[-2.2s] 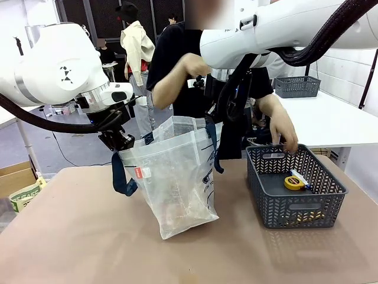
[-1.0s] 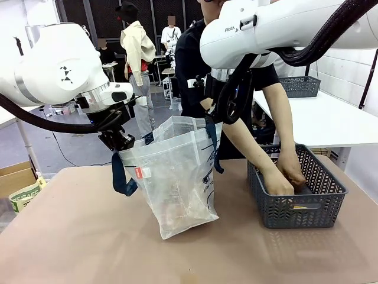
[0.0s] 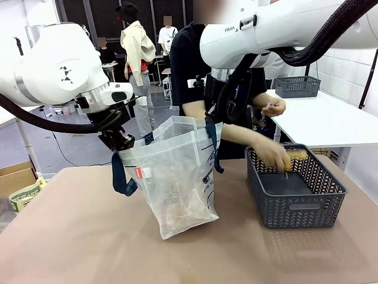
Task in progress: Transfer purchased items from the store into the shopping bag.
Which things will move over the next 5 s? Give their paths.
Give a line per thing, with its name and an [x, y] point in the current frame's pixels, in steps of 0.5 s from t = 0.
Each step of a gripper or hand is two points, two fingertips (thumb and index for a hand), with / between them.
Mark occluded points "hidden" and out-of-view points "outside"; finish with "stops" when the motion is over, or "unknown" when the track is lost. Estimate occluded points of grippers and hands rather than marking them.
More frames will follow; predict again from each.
dark grey plastic basket: [295, 187] [295, 187] [295, 187] [295, 187] [295, 187] [295, 187] [295, 187] [295, 187] [295, 187] [297, 147] [301, 114]
yellow tape measure: [286, 164] [199, 106] [168, 101] [172, 148] [175, 187] [177, 198] stops
yellow utility knife: [292, 154] [195, 102] [160, 102] [162, 152] [167, 196] [170, 210] stops
white tube with blue cap: [271, 106] [207, 102] [179, 119] [185, 180] [190, 212] stops
hand on the left: [288, 157]/[289, 167] [197, 96]/[196, 110] [168, 90]/[161, 104] [178, 121]/[163, 133] [186, 131]/[177, 141] [178, 137]/[175, 146] [173, 142]/[169, 150] [176, 142]/[172, 150] [171, 141]/[168, 149] [172, 145]/[169, 153] [247, 119]/[247, 128]
hand on the right: [270, 107]/[263, 111] [208, 88]/[200, 97] [181, 97]/[174, 110] [180, 95]/[172, 108] [213, 127]/[212, 136] [248, 153]/[251, 161] [257, 150]/[263, 156] [260, 144]/[269, 148] [272, 146]/[275, 154] [271, 123]/[269, 128] [271, 98]/[266, 108]

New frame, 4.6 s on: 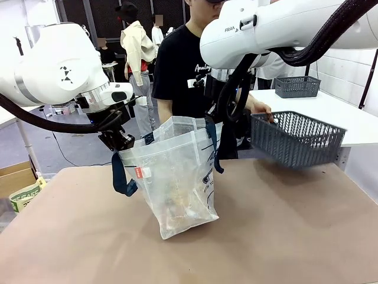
translucent shopping bag with blue handles: [174, 175] [174, 175] [174, 175] [174, 175] [175, 175] [177, 176] [178, 178] [178, 179] [175, 177] [180, 180] [176, 181]
dark grey plastic basket: [297, 139] [302, 108] [311, 99] [326, 106] [338, 109] [344, 110] stops
hand on the left: [172, 146]/[169, 154] [265, 112]/[266, 122] [286, 90]/[292, 104] [307, 102]/[316, 110] [324, 103]/[332, 113] [333, 104]/[340, 114] [324, 109]/[327, 117] [306, 117]/[305, 121] [269, 146]/[263, 155] [269, 147]/[263, 156] [262, 151]/[258, 158]
hand on the right: [271, 119]/[268, 122] [271, 93]/[266, 105] [281, 89]/[283, 101] [291, 106]/[295, 115] [303, 109]/[307, 117] [310, 110]/[314, 118] [303, 106]/[303, 115] [290, 101]/[285, 111] outside outside outside
robot's left gripper: [129, 163]/[128, 163] [129, 163]/[128, 163] [129, 163]/[128, 163] [129, 163]/[128, 163] [130, 163]/[130, 163] [145, 158]/[145, 158] [156, 157]/[156, 156] [157, 156]/[157, 156] [158, 149]/[158, 149] [164, 150]/[164, 150] [160, 156]/[160, 156]
robot's right gripper: [217, 135]/[217, 135] [217, 135]/[217, 135] [217, 135]/[217, 135] [217, 135]/[217, 135] [216, 135]/[216, 135] [202, 135]/[201, 135] [192, 135]/[192, 135] [190, 135]/[190, 135] [183, 135]/[183, 135] [185, 135]/[184, 135] [186, 135]/[186, 135]

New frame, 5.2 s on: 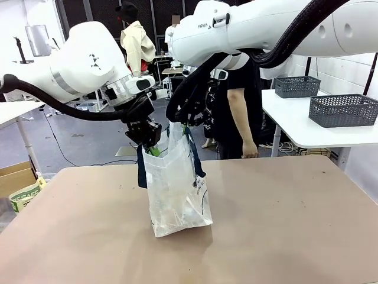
translucent shopping bag with blue handles: [175, 182] [176, 182] [177, 183] [179, 185] [180, 187] [180, 187] [180, 188] [179, 186] [178, 184] stops
dark grey plastic basket: [297, 87] [297, 87] [297, 87] [297, 89] [308, 96] [320, 99] stops
hand on the left: [258, 153]/[254, 160] [259, 154]/[256, 160] [260, 154]/[257, 161] [259, 154]/[255, 160] [258, 153]/[254, 160] [256, 153]/[253, 160] [254, 153]/[251, 160] [251, 153]/[247, 160] stops
hand on the right: outside outside [271, 93]/[273, 98] [288, 83]/[287, 88] [298, 90]/[296, 96] [309, 93]/[307, 99] [312, 93]/[309, 99] [288, 101]/[286, 107] outside outside outside
robot's left gripper: [157, 157]/[157, 157] [159, 155]/[158, 155] [162, 153]/[162, 153] [168, 152]/[168, 152] [168, 151]/[168, 151] [169, 151]/[168, 152] [170, 151]/[170, 151] [177, 142]/[168, 145] [183, 134]/[163, 142] [185, 131]/[161, 140] [185, 131]/[161, 140]
robot's right gripper: [185, 135]/[185, 135] [185, 136]/[185, 136] [184, 136]/[184, 135] [181, 135]/[181, 134] [177, 136]/[176, 136] [177, 136]/[177, 136] [174, 137]/[174, 137] stops

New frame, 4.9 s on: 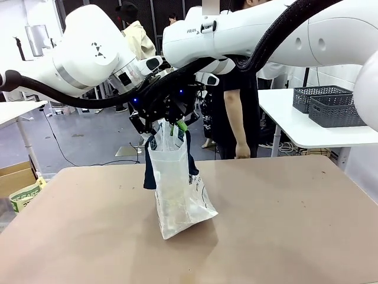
hand on the left: [250, 154]/[246, 161] [254, 153]/[250, 159] [257, 153]/[254, 159] [260, 153]/[256, 158] [262, 153]/[258, 158] [263, 152]/[259, 158] [263, 152]/[259, 157] [262, 151]/[258, 156] [261, 150]/[258, 156] [263, 151]/[259, 157] [265, 153]/[261, 159]
robot's left gripper: [185, 131]/[161, 140] [188, 136]/[164, 145] [188, 135]/[164, 144] [189, 132]/[165, 142] [189, 136]/[165, 146] [184, 142]/[166, 148] [177, 147]/[170, 149] [173, 148]/[173, 148] stops

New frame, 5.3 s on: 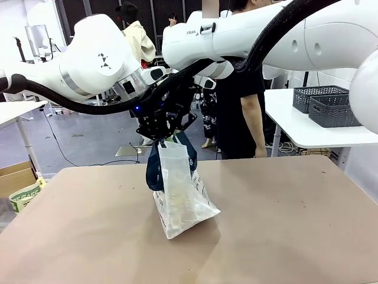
translucent shopping bag with blue handles: [180, 188] [180, 187] [180, 186] [180, 186] [180, 186] [180, 186] [180, 186] [180, 186] [180, 186] [178, 185] [170, 178]
robot's left gripper: [173, 148]/[172, 148] [173, 148]/[173, 148] [173, 147]/[173, 147] [173, 147]/[173, 148] [173, 147]/[173, 148] [173, 147]/[173, 148] [173, 147]/[173, 148] [173, 147]/[173, 148] [173, 147]/[173, 148] [173, 147]/[173, 148] [163, 145]/[163, 145]
robot's right gripper: [172, 138]/[162, 133] [180, 136]/[159, 123] [190, 133]/[167, 116] [206, 141]/[183, 122] [236, 138]/[207, 120] [254, 141]/[223, 127] [251, 140]/[220, 126] [249, 134]/[220, 120] [244, 121]/[226, 113] [244, 118]/[231, 115] [242, 120]/[228, 116]

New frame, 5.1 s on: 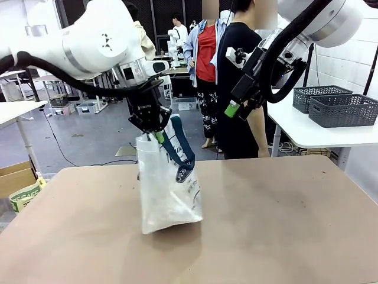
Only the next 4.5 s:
translucent shopping bag with blue handles: [168, 176] [149, 165] [131, 156] [111, 151] [102, 152] [103, 157] [94, 162] [85, 162] [77, 159] [69, 156]
robot's left gripper: [160, 142]/[160, 142] [147, 132]/[146, 132] [127, 119]/[126, 119] [103, 115]/[102, 115] [98, 118]/[97, 118] [100, 125]/[99, 125] [88, 129]/[88, 129] [78, 130]/[77, 130] [70, 127]/[70, 127] [63, 126]/[62, 126]

